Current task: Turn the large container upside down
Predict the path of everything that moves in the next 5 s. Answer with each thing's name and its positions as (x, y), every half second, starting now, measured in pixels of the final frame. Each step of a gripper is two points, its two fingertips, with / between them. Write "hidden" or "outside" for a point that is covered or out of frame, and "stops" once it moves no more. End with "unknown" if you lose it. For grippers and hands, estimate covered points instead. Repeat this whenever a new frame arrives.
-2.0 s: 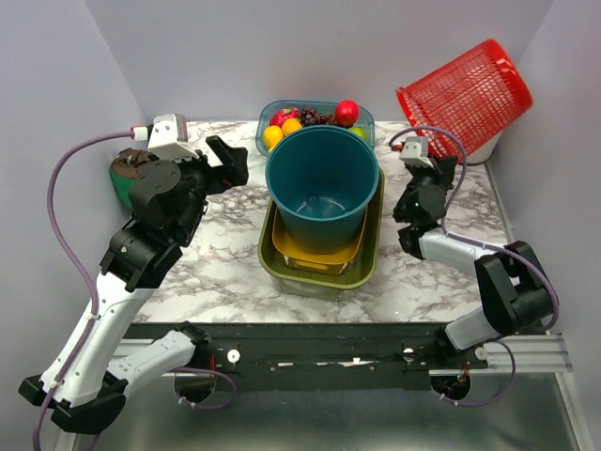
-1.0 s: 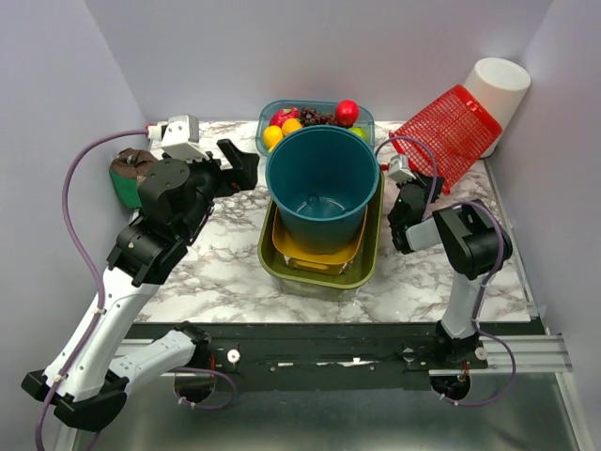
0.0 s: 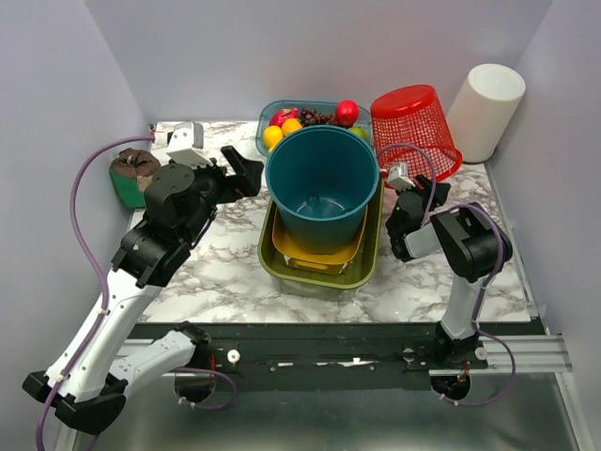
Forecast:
red mesh basket: (414, 134) (417, 142) (429, 158) (429, 161) (429, 161) (429, 161) (428, 160) (416, 143) (413, 139) stops
robot's left gripper: (227, 167)/(260, 163) (227, 168)/(260, 163) (230, 169)/(262, 164) (233, 169)/(265, 164) (236, 170)/(268, 165) (238, 171)/(270, 167) (243, 172)/(274, 168) (250, 171)/(281, 167) (259, 169)/(290, 166) (264, 170)/(295, 169) (270, 166)/(296, 165)
robot's right gripper: (433, 187)/(447, 182) (435, 190)/(450, 185) (434, 190)/(451, 185) (442, 174)/(469, 179) (416, 196)/(443, 202) (435, 210)/(461, 221) (440, 192)/(462, 206) (424, 166)/(443, 177) (412, 159)/(431, 169) (432, 176)/(448, 189) (447, 177)/(452, 195)

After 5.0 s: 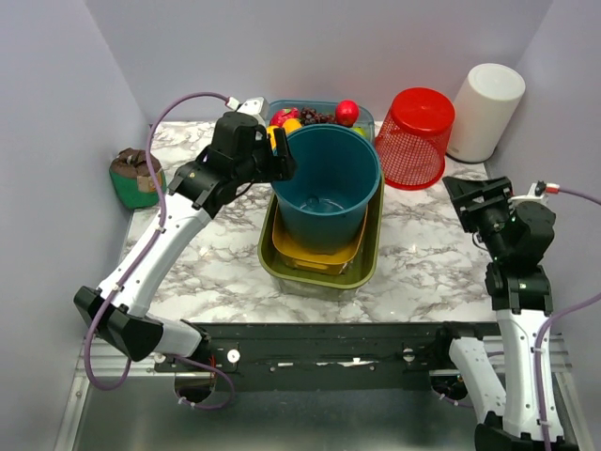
teal bucket: (325, 187) (319, 186) (302, 182) (305, 183) (307, 183) (310, 183) (309, 186) (306, 185) (302, 185) (298, 180) (298, 181)
olive green tub: (321, 227) (306, 225) (286, 221) (295, 218) (297, 217) stops
yellow tub: (321, 219) (315, 217) (295, 211) (302, 209) (304, 208) (306, 207) (306, 205) (306, 203) stops
robot's left gripper: (270, 166)/(296, 165) (267, 171)/(295, 168) (252, 180)/(275, 178) (254, 182)/(256, 181) (257, 180)/(258, 180) (261, 180)/(263, 180) (259, 186)/(261, 186) (258, 189)/(260, 189) (254, 195)/(255, 194) (251, 191)/(252, 190) (249, 198)/(250, 198)
robot's right gripper: (447, 177)/(452, 195) (365, 207)/(376, 224) (345, 187)/(357, 202) (373, 178)/(378, 198) (324, 218)/(329, 239) (286, 225)/(296, 244) (296, 228)/(305, 240) (299, 229)/(305, 237) (294, 229)/(302, 239) (296, 220)/(301, 230) (291, 223)/(295, 231)

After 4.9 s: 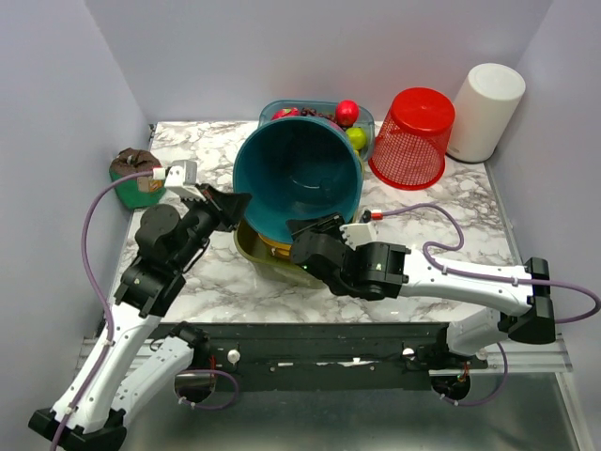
teal bucket: (298, 180) (298, 182) (298, 181) (318, 154) (355, 144) (425, 151) (428, 151) (399, 155) (378, 165) (359, 164) (335, 170)
robot's left gripper: (250, 195)/(251, 195) (248, 200)/(249, 200) (246, 200)/(248, 201) (249, 211)/(262, 217) (241, 210)/(255, 217) (244, 209)/(259, 215) (252, 205)/(266, 211) (255, 203)/(269, 209) (259, 203)/(273, 209) (259, 200)/(273, 206) (254, 198)/(272, 206)
robot's right gripper: (291, 219)/(295, 230) (291, 223)/(294, 231) (294, 226)/(295, 227) (307, 200)/(308, 203) (348, 196)/(349, 199) (424, 207)/(426, 209) (420, 206)/(422, 208) (413, 214)/(416, 216) (400, 221)/(403, 223) (381, 216)/(384, 217) (353, 226)/(357, 227)

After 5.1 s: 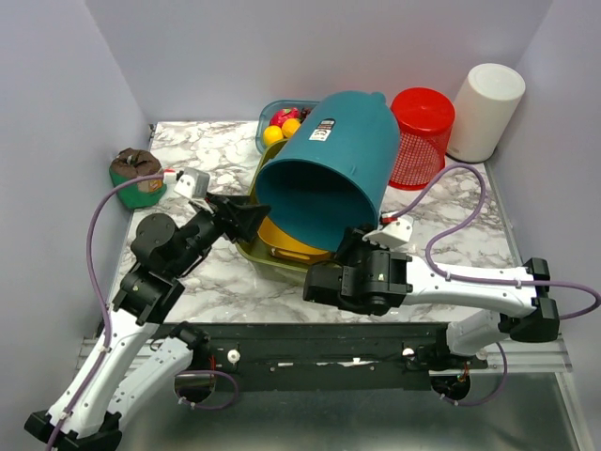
teal bucket: (328, 172) (321, 175) (315, 174) (303, 167) (290, 161) (282, 156) (277, 153) (273, 153) (274, 156) stops
robot's left gripper: (250, 196)/(269, 205) (254, 189)/(275, 197) (272, 175)/(273, 175) (264, 181)/(265, 181) (246, 176)/(247, 176) (237, 169)/(238, 169) (228, 171)/(229, 171) (224, 173)/(224, 173) stops
robot's right gripper: (350, 227)/(354, 228) (343, 232)/(346, 233) (341, 232)/(345, 233) (308, 222)/(337, 233) (303, 237)/(337, 246) (373, 204)/(396, 225) (330, 206)/(361, 225) (301, 203)/(341, 215) (334, 200)/(380, 202) (408, 161)/(440, 182) (431, 154)/(455, 180)

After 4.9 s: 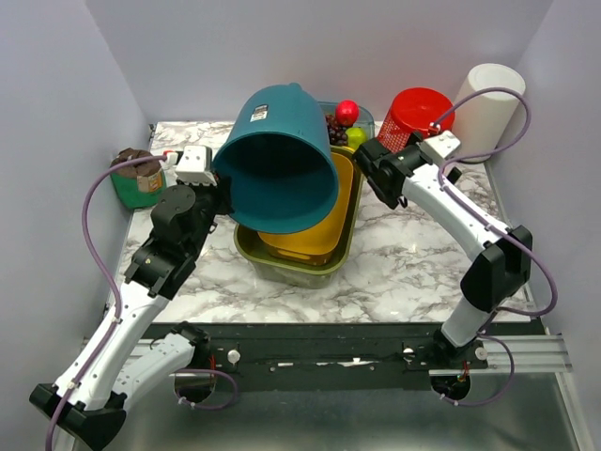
teal bucket: (276, 160) (268, 158) (266, 160) (255, 160) (253, 161) (255, 160) (263, 162) (265, 162) (268, 163) (273, 165) (274, 168)
robot's left gripper: (227, 176)/(228, 176) (212, 175)/(213, 175) (211, 173)/(212, 173) (194, 176)/(195, 176) (196, 177)/(198, 177) (201, 176)/(203, 176) (210, 176)/(212, 176) (214, 176)/(215, 176) (218, 175)/(220, 175) (223, 175)/(224, 175) (225, 177)/(227, 177)
robot's right gripper: (431, 156)/(456, 181) (398, 155)/(425, 181) (389, 160)/(417, 186) (373, 189)/(406, 208) (310, 252)/(349, 254) (347, 242)/(380, 247) (339, 252)/(370, 256) (382, 239)/(413, 249) (388, 250)/(421, 260) (392, 257)/(420, 264) (386, 257)/(412, 260)

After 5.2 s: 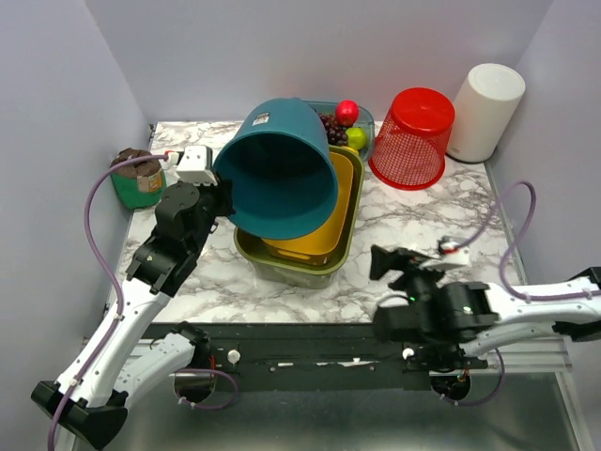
teal bucket: (275, 169) (269, 164) (274, 170) (275, 170) (275, 169) (276, 167) (278, 165) (280, 162) (287, 161) (294, 159) (296, 156)
robot's left gripper: (228, 179)/(229, 179) (224, 179)/(225, 179) (227, 179)/(228, 179) (226, 178)/(227, 178) (227, 178)/(228, 178) (227, 178)/(228, 178) (227, 178)/(228, 178) (236, 178)/(237, 177) (248, 177)/(250, 177) (252, 175)/(253, 175) (253, 172)/(254, 172)
robot's right gripper: (375, 244)/(409, 249) (390, 184)/(422, 202) (442, 137)/(460, 168) (450, 115)/(468, 144) (430, 132)/(463, 134) (373, 128)/(408, 116) (392, 173)/(418, 169) (352, 221)/(369, 218) (319, 214)/(337, 214) (315, 209)/(319, 210) (318, 204)/(320, 204)

